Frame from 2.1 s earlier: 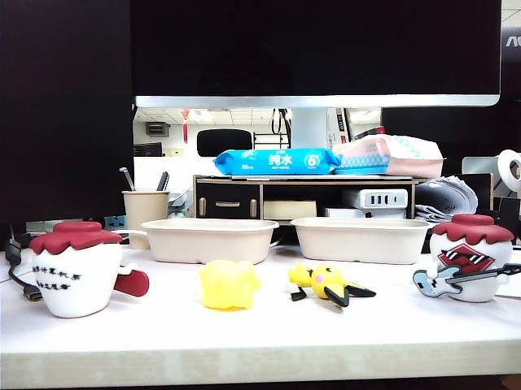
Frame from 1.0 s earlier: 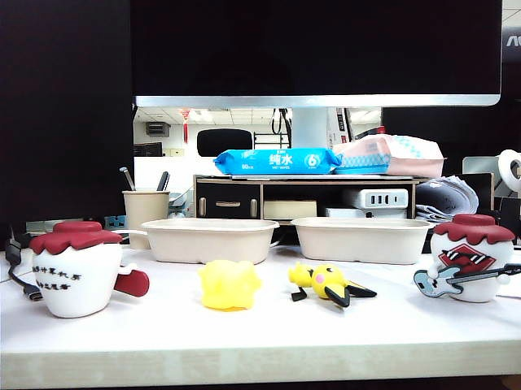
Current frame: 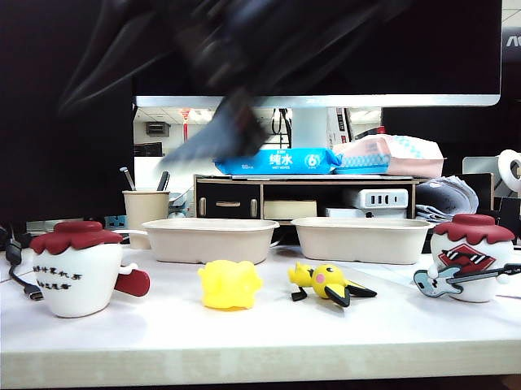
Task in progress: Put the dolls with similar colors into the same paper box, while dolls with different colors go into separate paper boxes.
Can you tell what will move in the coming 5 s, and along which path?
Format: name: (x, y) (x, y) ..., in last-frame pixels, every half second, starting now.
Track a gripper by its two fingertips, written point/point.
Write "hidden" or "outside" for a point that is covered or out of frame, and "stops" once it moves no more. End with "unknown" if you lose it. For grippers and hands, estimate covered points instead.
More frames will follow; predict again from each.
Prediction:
white and red jar doll with paddle: (80, 269) (81, 269) (81, 268) (91, 253) (133, 208) (174, 162) (278, 169) (328, 196) (339, 207) (337, 212) (338, 229)
robot's left gripper: (11, 242)/(11, 242) (12, 225)/(12, 225) (12, 225)/(12, 225) (12, 225)/(12, 225) (12, 225)/(12, 225) (17, 226)/(17, 226) (12, 160)/(12, 160) (1, 161)/(1, 161) (1, 161)/(1, 161) (1, 162)/(1, 162) (4, 169)/(4, 169)
robot's right gripper: (65, 105)/(154, 170) (32, 234)/(125, 246) (14, 271)/(108, 275) (10, 294)/(102, 293) (25, 272)/(88, 273) (135, 176)/(178, 187) (265, 178)/(300, 186) (307, 212)/(340, 215) (319, 223)/(353, 224) (307, 222)/(355, 225) (309, 182)/(361, 191)

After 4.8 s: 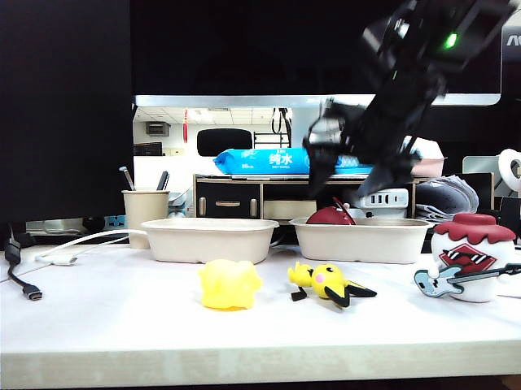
round yellow doll: (230, 284) (230, 284) (230, 284) (230, 284) (227, 284) (220, 279) (201, 229) (185, 192) (179, 211) hidden hidden
robot's left gripper: (1, 162)/(1, 162) (21, 221)/(21, 221) (29, 251)/(29, 251) (27, 259)/(27, 259) (27, 258)/(27, 258) (29, 246)/(29, 246) (19, 197)/(19, 197) outside outside outside (33, 255)/(33, 255)
robot's right gripper: (307, 196)/(357, 201) (281, 208)/(336, 221) (189, 235)/(258, 238) (187, 294)/(259, 286) (194, 302)/(252, 295) (201, 294)/(235, 290) (191, 260)/(224, 260) (163, 161)/(190, 167) (167, 206)/(192, 209) (169, 199)/(209, 204) (221, 185)/(261, 187)

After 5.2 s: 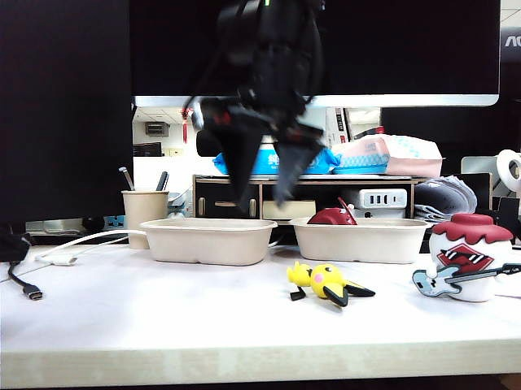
yellow Pichu doll with black ears: (325, 283) (324, 283) (315, 283) (315, 286) (311, 287) (308, 285) (276, 237) (244, 222) (212, 207) (200, 233) (199, 233)
robot's left gripper: (37, 255)/(37, 255) (37, 255)/(37, 255) (37, 255)/(37, 255) (37, 255)/(37, 255) (37, 255)/(37, 255) (37, 255)/(37, 255) (10, 207)/(10, 207) outside outside outside (44, 227)/(44, 227)
robot's right gripper: (239, 208)/(280, 209) (281, 230)/(322, 226) (288, 281)/(329, 270) (275, 284)/(316, 272) (287, 304)/(314, 294) (282, 296)/(300, 290) (247, 237)/(265, 235) (198, 147)/(215, 148) (190, 191)/(206, 191) (185, 202)/(213, 202) (283, 160)/(314, 154)

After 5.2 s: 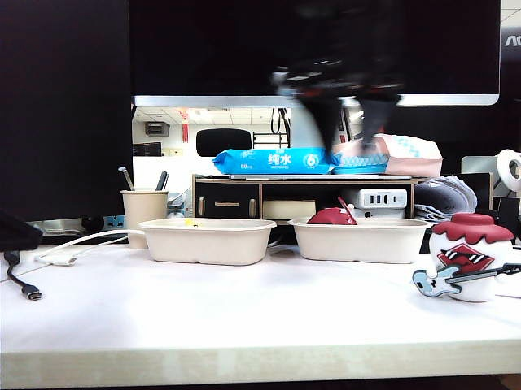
white and red jar doll with guitar: (471, 259) (471, 259) (471, 257) (470, 255) (463, 258) (462, 258) (440, 232) (396, 174) (380, 170) (388, 208) (390, 212)
robot's left gripper: (51, 242)/(51, 242) (53, 242)/(53, 242) (58, 244)/(58, 244) (58, 244)/(58, 244) (58, 244)/(58, 244) (58, 244)/(58, 244) (58, 244)/(58, 244) (45, 230)/(45, 230) (7, 181)/(7, 181) (6, 169)/(6, 169) (6, 169)/(6, 169)
robot's right gripper: (328, 166)/(364, 158) (416, 183)/(473, 170) (445, 232)/(501, 206) (441, 262)/(497, 234) (443, 278)/(499, 249) (443, 274)/(492, 249) (444, 270)/(488, 248) (367, 166)/(411, 155) (379, 190)/(419, 180) (369, 218)/(407, 210) (365, 217)/(411, 207)

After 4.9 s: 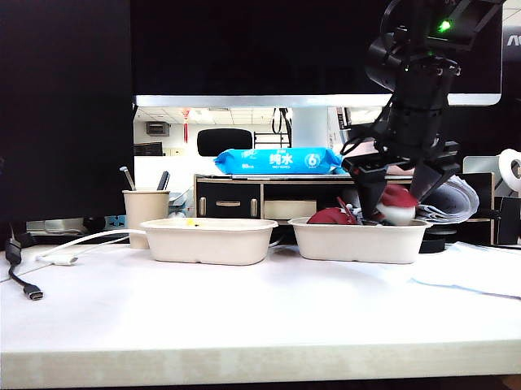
white and red jar doll with guitar: (390, 210) (389, 220) (387, 223) stops
robot's left gripper: (6, 169)/(6, 169) (6, 165)/(6, 165) outside outside outside outside stops
robot's right gripper: (366, 218)/(411, 209) (357, 172)/(403, 165) (367, 182)/(410, 176) (373, 143)/(376, 143) outside outside stops

